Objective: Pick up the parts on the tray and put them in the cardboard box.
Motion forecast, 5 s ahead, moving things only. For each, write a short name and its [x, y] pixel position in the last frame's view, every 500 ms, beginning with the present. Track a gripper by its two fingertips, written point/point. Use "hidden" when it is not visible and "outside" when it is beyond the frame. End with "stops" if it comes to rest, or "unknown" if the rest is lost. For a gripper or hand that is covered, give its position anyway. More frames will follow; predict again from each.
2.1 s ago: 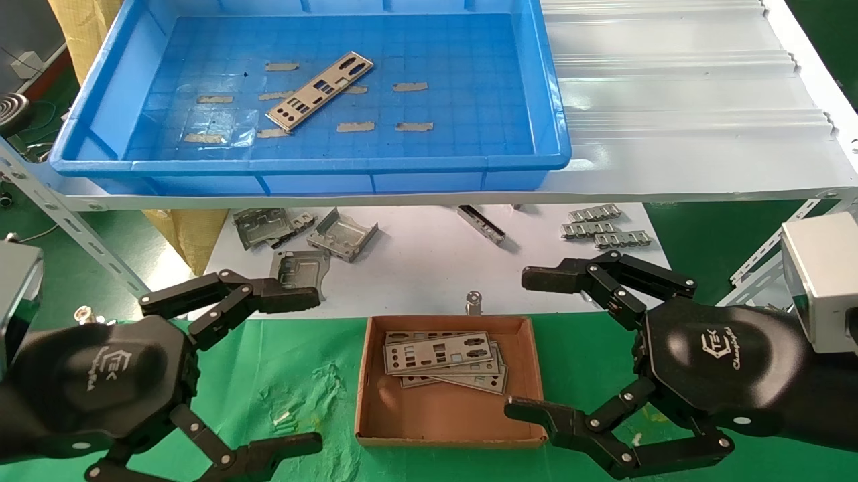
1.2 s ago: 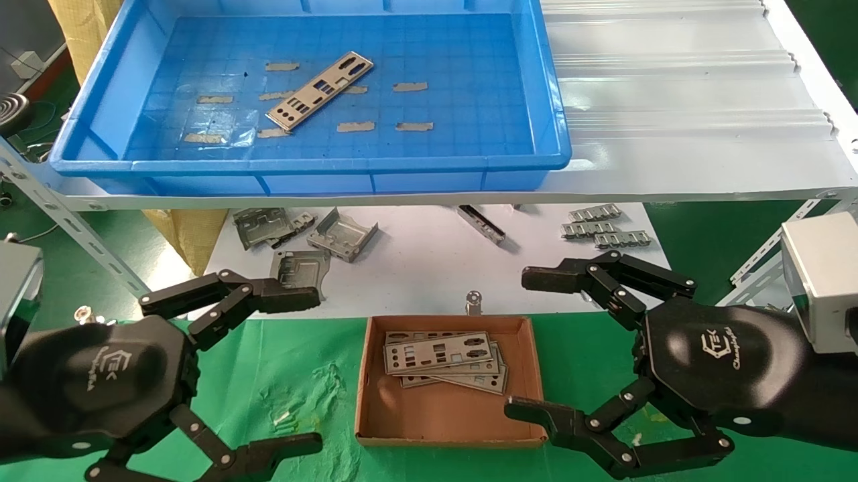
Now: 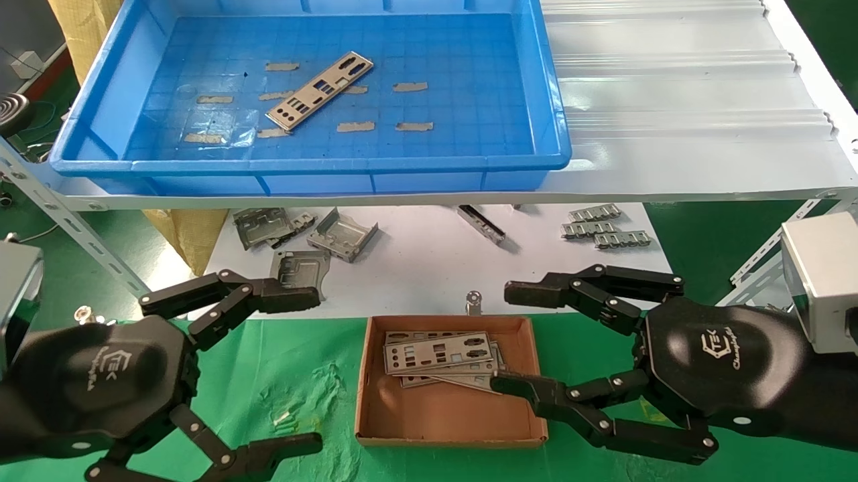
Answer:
metal I/O shield plate: [320, 91] [320, 91] [320, 91] [320, 91] [321, 90] [322, 86] [322, 86] [322, 86] [322, 86] [321, 83] [330, 46]
robot's left gripper: [310, 429]/[310, 313] [312, 414]/[310, 301] [345, 198]/[320, 131] [368, 96]/[332, 56] [371, 106]/[333, 71] [370, 92]/[331, 56] [358, 80]/[317, 43] [355, 79]/[314, 48] [353, 82]/[321, 60] [351, 66]/[334, 53] [360, 23]/[343, 8]
robot's right gripper: [502, 387]/[509, 290] [493, 355]/[496, 313] [492, 338]/[492, 328] [492, 336]/[492, 330] [492, 337]/[492, 329] [492, 352]/[495, 316] [500, 383]/[507, 292] [511, 404]/[519, 280] stops

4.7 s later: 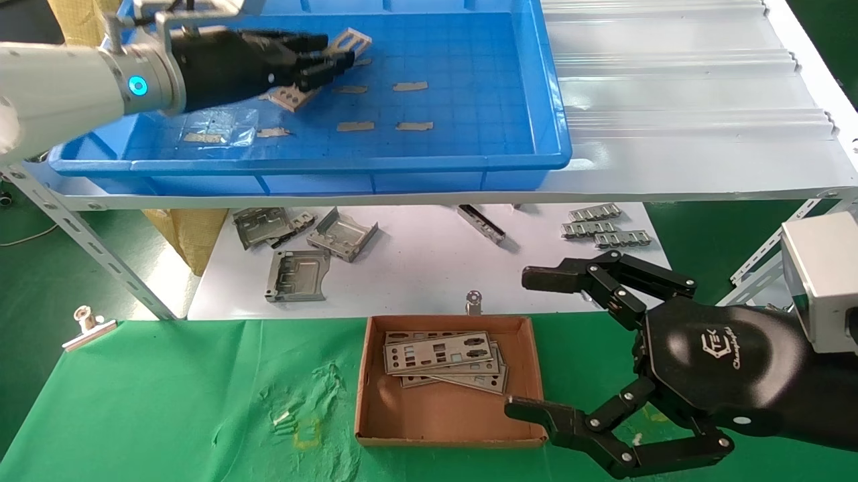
metal I/O shield plate: [319, 70] [337, 29] [384, 186] [432, 326] [438, 354] [429, 339] stops
robot's left gripper: [352, 47]/[335, 35] [376, 28]/[361, 11] [423, 172]/[418, 146] [460, 350]/[460, 324] [455, 353]/[453, 332] [462, 357]/[458, 331] [475, 373]/[469, 325] [472, 371]/[462, 308] [448, 351]/[435, 286] [408, 339]/[392, 269] [360, 354]/[348, 271]

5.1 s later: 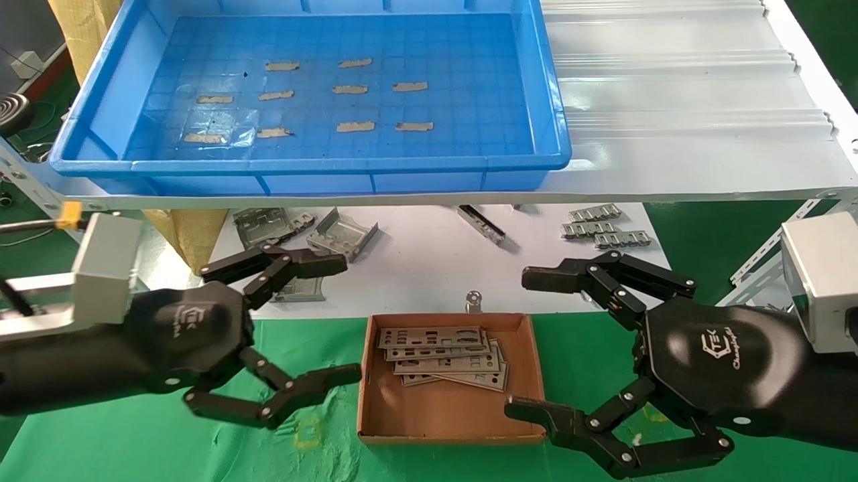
robot's left gripper: [351, 363]/[340, 275] [310, 431]/[310, 314] [307, 438]/[308, 318] [310, 431]/[309, 314] stops

